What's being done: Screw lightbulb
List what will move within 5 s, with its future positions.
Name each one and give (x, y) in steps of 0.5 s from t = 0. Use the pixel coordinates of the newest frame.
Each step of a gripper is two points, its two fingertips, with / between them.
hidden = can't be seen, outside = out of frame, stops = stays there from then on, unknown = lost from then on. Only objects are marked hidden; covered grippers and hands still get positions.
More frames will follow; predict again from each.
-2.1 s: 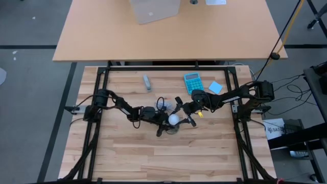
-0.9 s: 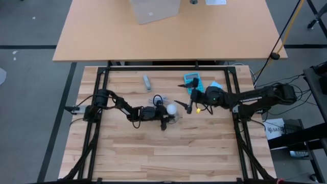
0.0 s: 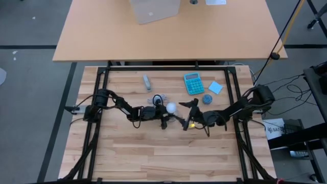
white light bulb: (171, 108) (171, 108) (170, 108) (170, 109) (172, 113) (171, 116) (171, 116) (172, 115) (172, 113) (172, 112) (172, 108)
round metal lamp base: (171, 115) (171, 115) (170, 116) (170, 116) (171, 121) (172, 125) (171, 124) (172, 123) (172, 120) (172, 119) (172, 115)
robot's left gripper: (172, 110)/(174, 115) (172, 109)/(174, 114) (172, 109)/(174, 114) (173, 110)/(174, 115) (174, 118)/(174, 123) (174, 122)/(174, 128) (175, 122)/(174, 127) (175, 117)/(175, 123) (174, 116)/(175, 121) (174, 115)/(175, 120) (174, 108)/(176, 114)
robot's right gripper: (174, 115)/(179, 103) (165, 112)/(171, 101) (164, 110)/(169, 101) (166, 111)/(170, 102) (166, 117)/(166, 107) (164, 119)/(163, 110) (163, 120)/(163, 111) (166, 115)/(166, 105) (176, 107)/(179, 99) (190, 107)/(192, 101) (182, 112)/(185, 102)

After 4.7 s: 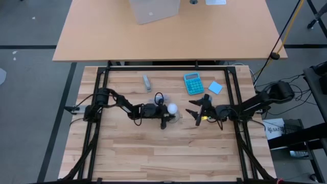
white light bulb: (172, 109) (172, 107) (172, 106) (172, 105) (171, 105) (171, 106) (171, 109) (172, 113) (173, 114) (179, 106) (184, 104)
robot's left gripper: (175, 112)/(175, 117) (174, 107)/(176, 113) (174, 108)/(176, 113) (174, 108)/(176, 113) (174, 108)/(175, 113) (174, 109)/(175, 114) (175, 111)/(176, 117) (176, 118)/(175, 124) (176, 119)/(175, 124) (176, 115)/(176, 122) (176, 112)/(176, 119)
robot's right gripper: (186, 109)/(189, 101) (181, 111)/(184, 101) (172, 112)/(176, 102) (166, 108)/(171, 99) (166, 107)/(171, 99) (166, 109)/(169, 101) (169, 113)/(168, 104) (171, 119)/(168, 109) (172, 119)/(168, 110) (175, 111)/(173, 101) (180, 109)/(180, 100)

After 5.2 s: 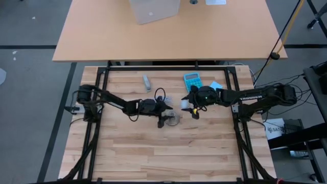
white light bulb: (185, 104) (186, 109) stops
robot's left gripper: (173, 109)/(174, 117) (167, 103)/(169, 111) (148, 94)/(153, 102) (133, 105)/(137, 111) (126, 105)/(126, 105) (125, 106)/(125, 106) (125, 107)/(125, 107) (127, 106)/(127, 106) stops
robot's right gripper: (181, 109)/(181, 100) (182, 113)/(182, 105) (182, 114)/(182, 106) (182, 115)/(183, 107) (182, 114)/(183, 106) (182, 114)/(182, 106) (181, 114)/(181, 105) (177, 113)/(178, 102) (181, 101)/(183, 90) (196, 96)/(197, 93) (201, 96)/(201, 96)

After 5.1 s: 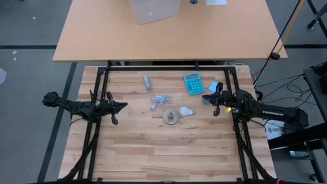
robot's right gripper: (202, 96)/(202, 96) (205, 97)/(205, 97) (206, 98)/(206, 98) (205, 99)/(205, 99) (205, 99)/(205, 99) (205, 99)/(205, 99) (205, 108)/(205, 108) stops

